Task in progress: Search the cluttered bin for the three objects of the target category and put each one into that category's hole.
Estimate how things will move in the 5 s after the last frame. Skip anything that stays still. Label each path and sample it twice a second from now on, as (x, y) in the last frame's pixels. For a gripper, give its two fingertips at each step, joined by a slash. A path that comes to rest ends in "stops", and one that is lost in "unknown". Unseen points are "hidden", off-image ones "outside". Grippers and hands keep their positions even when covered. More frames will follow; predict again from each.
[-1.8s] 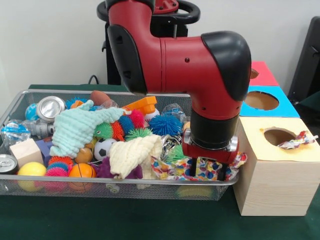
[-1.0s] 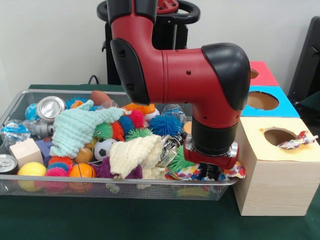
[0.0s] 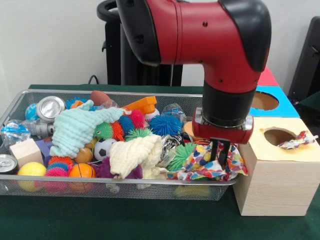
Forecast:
crumpled polka-dot paper: (211, 163) (209, 157) (208, 153) (209, 147) (208, 140) (210, 131) (222, 121) (231, 118) (238, 107) (253, 92) (276, 80)
gripper: (215, 163)/(215, 163) (217, 152)/(217, 152) (219, 146)/(219, 146) (219, 139)/(219, 139) (220, 130)/(220, 130) (226, 120)/(226, 120) (237, 108)/(237, 108) (243, 103)/(243, 103) (251, 95)/(251, 95) (267, 80)/(267, 80) (289, 63)/(289, 63)

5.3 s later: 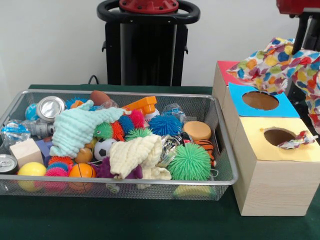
crumpled polka-dot paper: (284, 72) (284, 65) (278, 64) (274, 67) (268, 66) (258, 65) (248, 66) (248, 70) (251, 75) (253, 84) (253, 94)
gripper: (298, 55)/(298, 55) (300, 48)/(300, 48) (295, 47)/(295, 47) (288, 51)/(288, 51) (285, 50)/(285, 50) (271, 47)/(271, 47) (259, 51)/(259, 51) (260, 55)/(260, 55) (263, 58)/(263, 58) (264, 69)/(264, 69) (262, 81)/(262, 81)

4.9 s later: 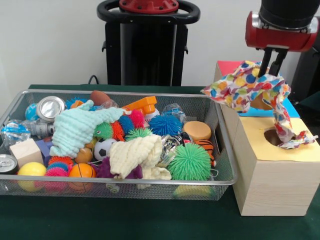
crumpled polka-dot paper: (253, 93) (255, 100) (260, 106) (276, 112) (285, 116) (280, 122) (269, 127) (263, 130) (262, 130) stops
gripper: (263, 78)/(263, 78) (261, 88)/(261, 88) (271, 95)/(271, 95) (289, 99)/(289, 99) (303, 105)/(303, 105) (295, 111)/(295, 111) (278, 120)/(278, 120) (269, 126)/(269, 126) (271, 127)/(271, 127) stops

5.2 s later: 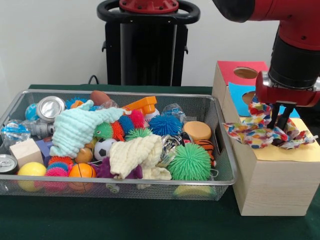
crumpled polka-dot paper: (261, 127) (261, 127) (265, 127) (268, 128) (262, 130) (261, 130) (266, 130) (270, 131) stops
gripper: (272, 129)/(272, 129) (272, 130)/(272, 130) (278, 133)/(278, 133) (284, 136)/(284, 136) (286, 141)/(275, 141) (287, 143)/(269, 142) (280, 142)/(280, 142) (284, 142)/(284, 142) (285, 141)/(285, 141) (288, 137)/(288, 137) (298, 130)/(288, 129)

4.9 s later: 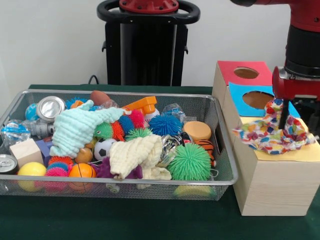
gripper: (296, 130)/(290, 130) (306, 130)/(282, 128) (306, 129)/(283, 128) (304, 125)/(280, 124) (293, 111)/(270, 109) (273, 107)/(266, 107) (269, 105)/(269, 105) (269, 102)/(269, 102) (260, 107)/(260, 107) (256, 116)/(256, 116) (260, 119)/(260, 119)

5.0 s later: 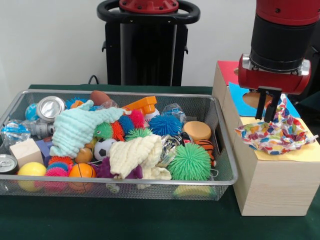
crumpled polka-dot paper: (274, 129) (274, 130) (274, 130) (274, 130) (273, 129) (273, 128) (274, 128) (278, 125) (280, 125) (280, 125) (283, 133)
gripper: (260, 120)/(260, 120) (259, 123)/(259, 123) (260, 129)/(260, 129) (257, 130)/(257, 130) (256, 129)/(256, 129) (252, 127)/(252, 127) (261, 126)/(261, 126) (274, 124)/(274, 124) (278, 123)/(278, 123) (278, 127)/(278, 127) (276, 147)/(276, 147)

